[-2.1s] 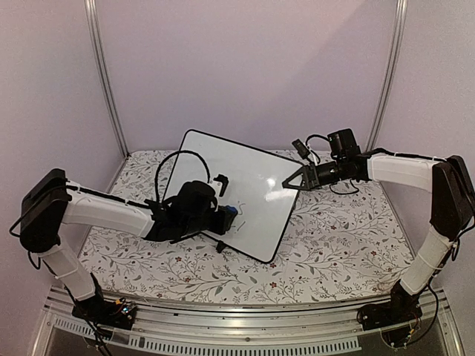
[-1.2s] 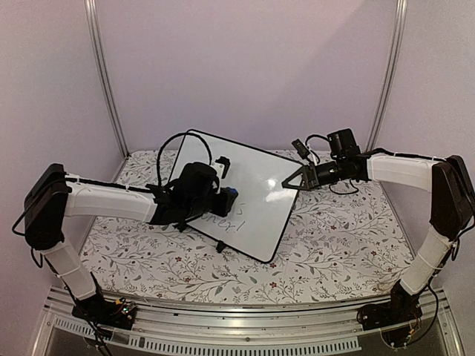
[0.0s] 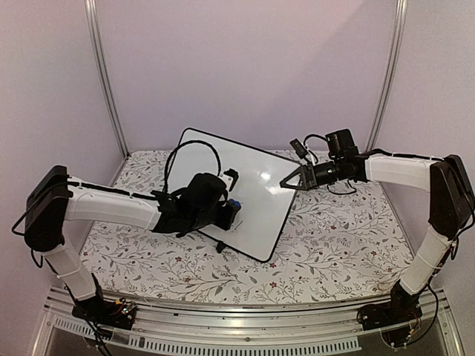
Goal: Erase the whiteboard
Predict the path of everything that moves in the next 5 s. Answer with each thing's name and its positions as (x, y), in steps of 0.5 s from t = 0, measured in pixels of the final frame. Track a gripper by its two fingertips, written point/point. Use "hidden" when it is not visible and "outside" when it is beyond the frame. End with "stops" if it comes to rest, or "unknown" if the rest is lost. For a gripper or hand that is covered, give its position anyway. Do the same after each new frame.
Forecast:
robot's left gripper: (229, 206)/(235, 208) (224, 215)/(229, 217) (232, 211)/(237, 213) (233, 200)/(239, 202) (205, 208)/(211, 210) (172, 201)/(178, 202) (152, 203)/(158, 203) (150, 212)/(155, 211) (148, 213)/(154, 212) (147, 213)/(153, 211) (145, 216)/(151, 215)
robot's right gripper: (281, 187)/(281, 187) (280, 187)/(280, 187) (280, 187)/(280, 187) (280, 187)/(280, 187) (279, 186)/(279, 186) (276, 186)/(276, 186) (273, 191)/(277, 192) (280, 204)/(285, 206) (282, 177)/(291, 179) (273, 202)/(283, 202) (261, 195)/(264, 196)

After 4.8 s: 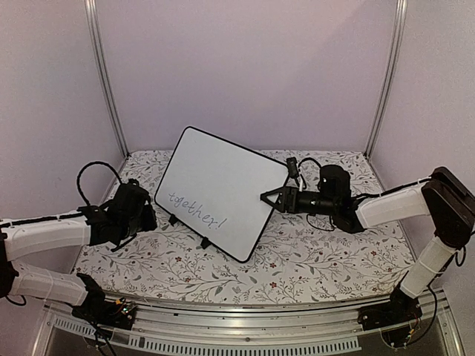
black-framed whiteboard: (221, 193) (220, 192) (228, 190) (236, 187) (238, 187) (239, 187) (239, 187) (239, 187) (240, 186) stops
blue eraser: hidden hidden hidden (181, 209) (184, 206) (188, 203) (185, 196) (181, 190) (183, 201) (186, 217) (188, 213)
robot's left gripper: (146, 215)/(151, 214) (144, 218)/(150, 217) (152, 220)/(157, 220) (175, 214)/(180, 215) (184, 196)/(189, 198) (186, 198)/(191, 200) (185, 202)/(190, 204) (179, 192)/(183, 193) (183, 200)/(188, 201) (184, 217)/(189, 218) (185, 205)/(190, 206)
robot's right gripper: (261, 197)/(268, 198) (268, 191)/(269, 191) (287, 180)/(288, 180) (290, 180)/(290, 180) stops

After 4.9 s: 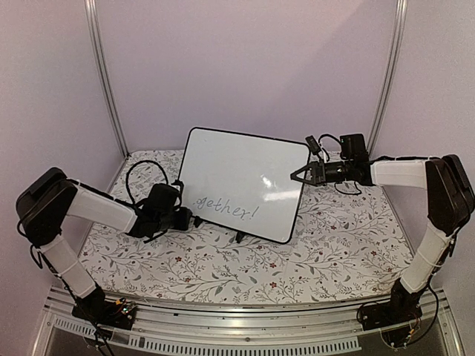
blue eraser: (186, 217) (193, 204) (189, 214) (194, 203) (197, 198) (196, 201) (197, 201) (197, 202) (198, 204) (197, 204) (188, 205)
robot's left gripper: (183, 214)/(188, 215) (191, 201)/(196, 202) (185, 217)/(190, 217) (191, 199)/(196, 200) (196, 192)/(201, 193) (195, 200)/(200, 201) (194, 197)/(199, 197) (193, 201)/(198, 201) (195, 201)/(200, 201) (196, 198)/(201, 198) (181, 201)/(186, 200)

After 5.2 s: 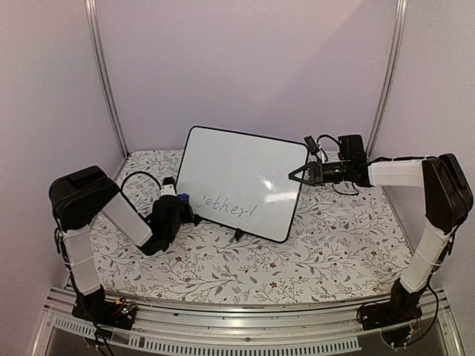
blue eraser: (184, 205) (197, 193) (194, 195) (194, 196) (199, 197) (190, 197) (196, 199) hidden hidden (191, 200) (194, 196)
robot's left gripper: (181, 200)/(186, 199) (196, 188)/(201, 187) (191, 191)/(196, 190) (192, 191)/(196, 190) (200, 193)/(205, 192) (186, 194)/(190, 193) (194, 194)/(199, 193) (190, 195)/(195, 193) (175, 203)/(180, 202) (190, 194)/(195, 194) (194, 190)/(199, 191)

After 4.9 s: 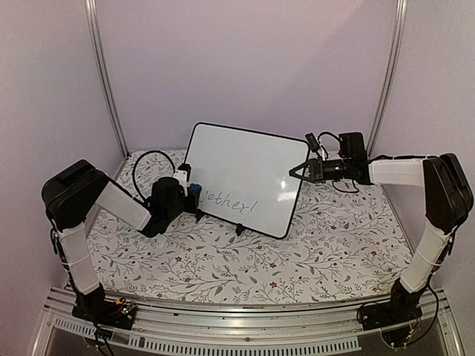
robot's left gripper: (194, 190)/(198, 191) (196, 192)/(200, 193) (196, 194)/(201, 195) (185, 195)/(190, 195) (199, 189)/(204, 189) (178, 193)/(183, 193) (193, 184)/(198, 184) (197, 185)/(202, 185) (186, 189)/(191, 189) (204, 187)/(209, 187) (192, 191)/(197, 191)

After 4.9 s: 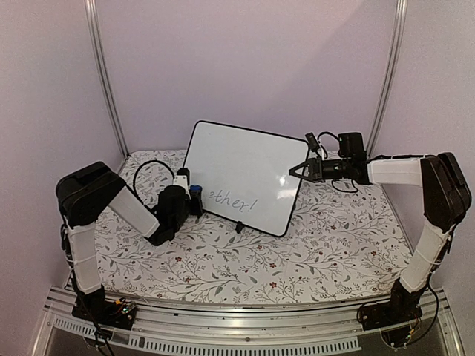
blue eraser: (196, 197) (201, 195) (209, 197) (205, 199) (204, 199) (203, 199) (202, 199) (201, 200) (203, 199) (192, 195) (212, 199)
robot's left gripper: (193, 191)/(198, 191) (200, 189)/(205, 189) (212, 191)/(217, 191) (202, 192)/(207, 192) (200, 192)/(205, 192) (200, 192)/(205, 193) (199, 194)/(204, 195) (199, 195)/(204, 195) (208, 192)/(213, 193) (187, 188)/(192, 188) (209, 192)/(214, 193)

